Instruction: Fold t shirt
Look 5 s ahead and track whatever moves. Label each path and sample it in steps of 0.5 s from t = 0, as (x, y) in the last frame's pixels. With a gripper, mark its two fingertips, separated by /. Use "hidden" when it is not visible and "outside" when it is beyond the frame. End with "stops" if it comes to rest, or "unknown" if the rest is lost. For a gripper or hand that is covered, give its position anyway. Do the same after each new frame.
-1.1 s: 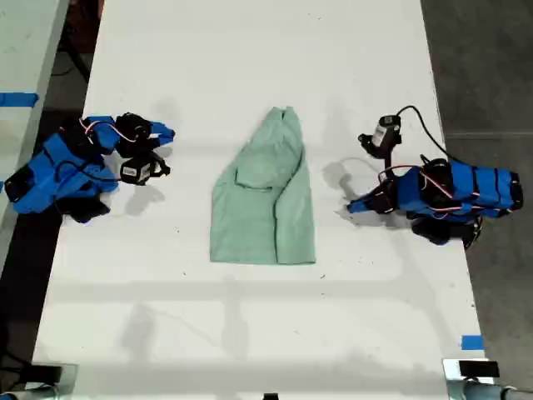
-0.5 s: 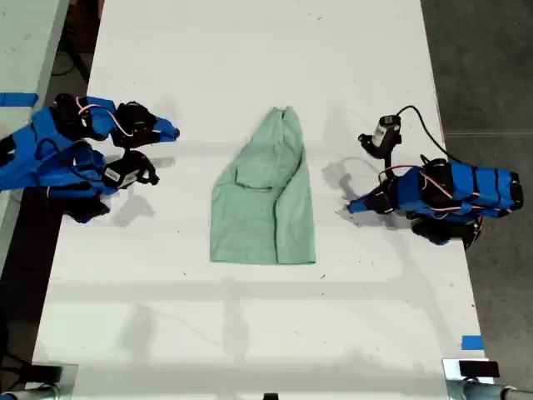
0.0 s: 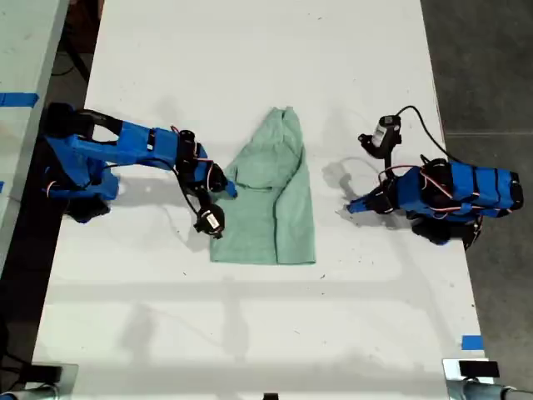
green t-shirt: (266, 198) (266, 199) (266, 199) (268, 198) (273, 195) (278, 192) stops
robot's left gripper: (222, 197)/(238, 194) (223, 221)/(230, 219) (229, 222)/(232, 221) (236, 212)/(237, 212) (273, 205)/(273, 205) (293, 200)/(302, 201) (233, 126)/(233, 126) (188, 143)/(188, 143) (184, 165)/(184, 165) (180, 148)/(183, 143) (179, 147)/(182, 141)

